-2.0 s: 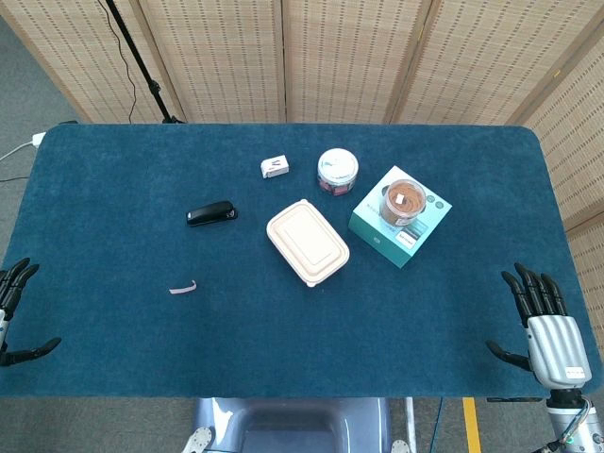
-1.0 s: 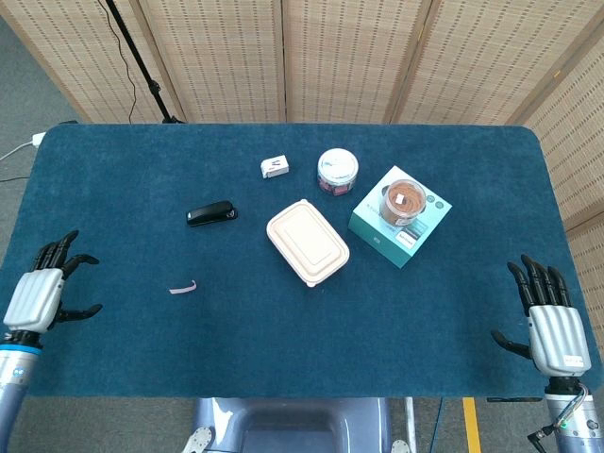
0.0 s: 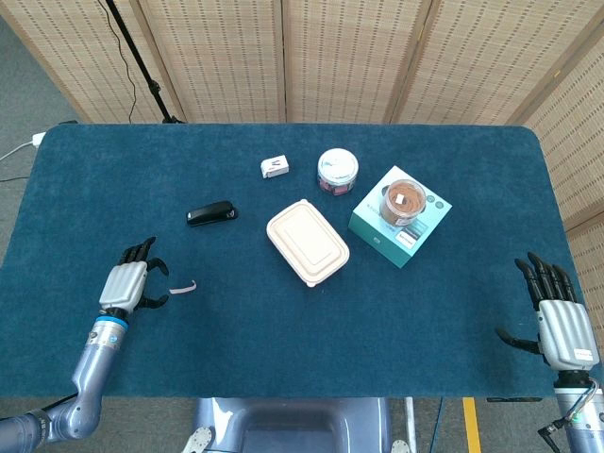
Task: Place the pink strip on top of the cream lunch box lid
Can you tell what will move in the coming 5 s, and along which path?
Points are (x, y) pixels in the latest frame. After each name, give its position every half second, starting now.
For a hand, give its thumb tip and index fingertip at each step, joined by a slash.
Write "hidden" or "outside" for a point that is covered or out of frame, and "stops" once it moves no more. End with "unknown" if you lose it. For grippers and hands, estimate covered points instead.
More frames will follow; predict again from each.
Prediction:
pink strip: (184, 289) (184, 289) (184, 289) (185, 289) (189, 283) (197, 264) (225, 242) (268, 227) (306, 238) (316, 241) (321, 243)
left robot hand: (168, 296)/(167, 274) (175, 296)/(175, 280) (177, 293)/(177, 287) (177, 293)/(177, 288) (180, 284)/(181, 280) (187, 262)/(189, 259) (216, 237)/(220, 231) (261, 220)/(268, 210) (302, 230)/(309, 223) (315, 233)/(320, 226) (320, 236)/(326, 229)
right robot hand: (496, 329)/(515, 260) (497, 330)/(516, 260) (495, 331)/(515, 261) (494, 333)/(513, 262) (494, 332)/(513, 262) (494, 330)/(513, 260) (502, 324)/(525, 255) (511, 319)/(538, 252) stops

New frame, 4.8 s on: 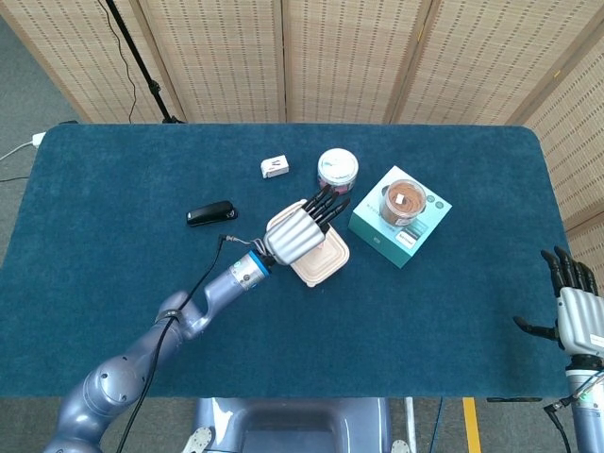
pink strip: (321, 243) hidden hidden (310, 236) stops
left robot hand: (321, 236)/(327, 229) (318, 235)/(325, 228) (309, 235)/(329, 216) (287, 238)/(322, 204) (191, 250)/(212, 189) (128, 267)/(124, 193) (113, 278)/(101, 202) (114, 279)/(102, 203) (116, 280)/(105, 204) stops
right robot hand: (513, 317)/(542, 251) (513, 319)/(541, 252) (512, 320)/(540, 253) (510, 321)/(536, 254) (487, 317)/(498, 249) (440, 305)/(429, 253) (390, 294)/(367, 256) (370, 280)/(345, 250) (364, 272)/(340, 244) (349, 268)/(330, 243) (332, 263)/(311, 242)

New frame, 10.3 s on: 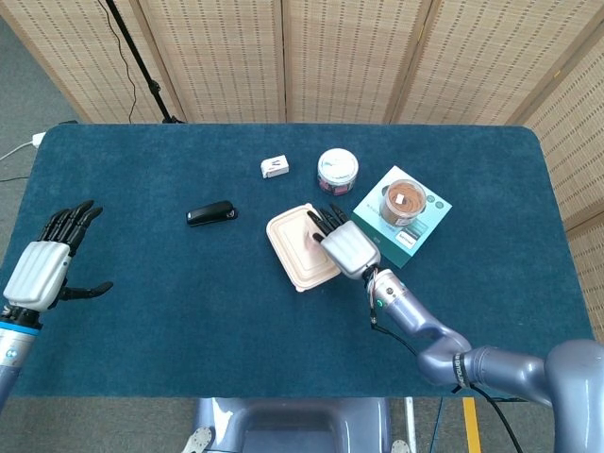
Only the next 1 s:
left robot hand: (112, 283)/(102, 209) (106, 291)/(94, 215) (78, 312)/(56, 240)
right robot hand: (329, 257)/(313, 235) (369, 261)/(334, 202) (437, 288)/(428, 222)

